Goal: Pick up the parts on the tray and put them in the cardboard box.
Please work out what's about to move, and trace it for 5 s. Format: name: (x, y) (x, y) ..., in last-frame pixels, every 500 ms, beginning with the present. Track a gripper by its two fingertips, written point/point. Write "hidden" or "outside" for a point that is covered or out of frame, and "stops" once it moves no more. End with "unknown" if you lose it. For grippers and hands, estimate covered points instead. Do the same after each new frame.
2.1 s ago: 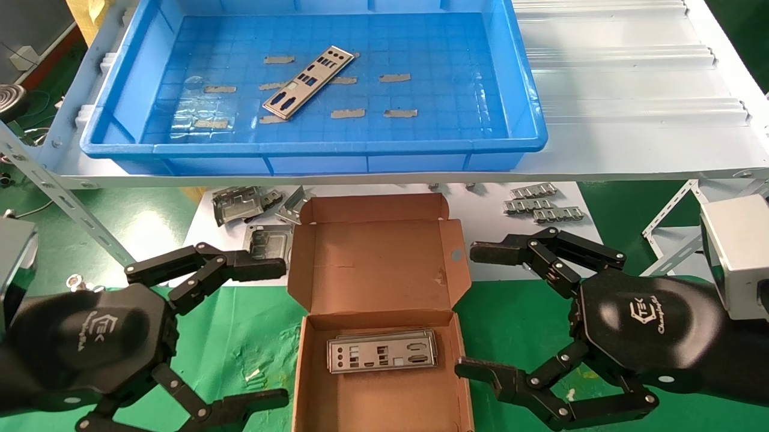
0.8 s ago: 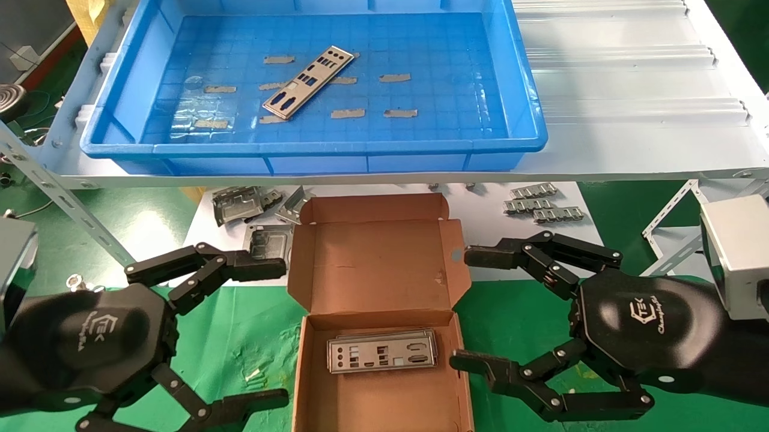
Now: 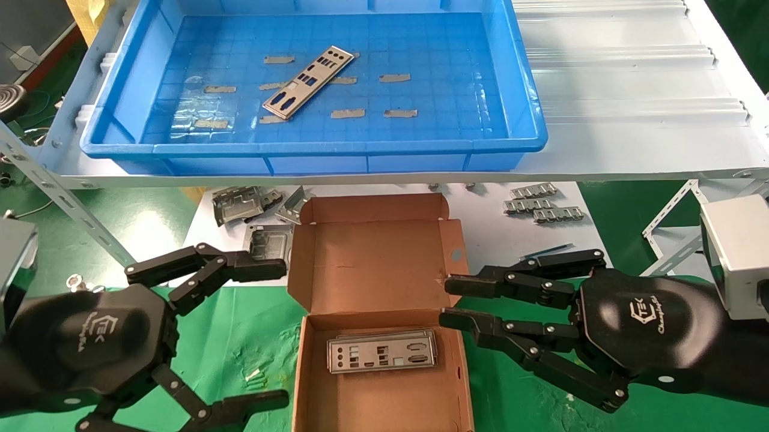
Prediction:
metal I/O shield plate: (309, 83) (309, 83) (309, 83) (309, 83) (309, 83) (311, 84) (305, 73) (306, 22) (327, 104) (349, 203) (372, 301)
robot's left gripper: (273, 357)/(269, 258) (324, 134)/(297, 77) (343, 85)/(309, 51) (341, 88)/(305, 59) (343, 89)/(310, 62) (339, 86)/(317, 67) (333, 61)/(319, 50) (345, 26)/(331, 12) (354, 99)/(348, 75) (371, 283)/(372, 257) (399, 344)/(399, 323)
robot's right gripper: (486, 323)/(489, 289) (485, 309)/(486, 301) (485, 307)/(485, 303) (485, 307)/(485, 303) (485, 307)/(485, 303) (485, 307)/(485, 303) (485, 311)/(486, 299) (487, 327)/(491, 286) (496, 349)/(501, 272) (502, 358)/(507, 267) (503, 358)/(508, 266)

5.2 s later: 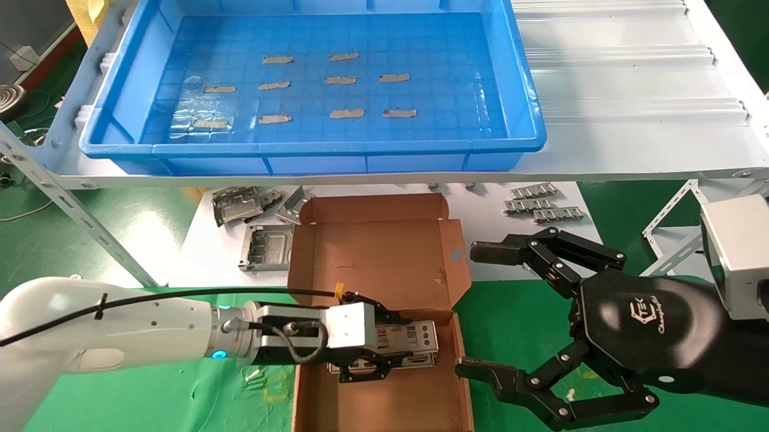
robot's left gripper: (401, 348)/(400, 328) (400, 357)/(399, 332) (397, 375)/(395, 326) (386, 404)/(384, 331) (378, 395)/(375, 320) (354, 381)/(350, 302) (325, 373)/(320, 288) (290, 378)/(288, 282) (267, 389)/(267, 282) stops

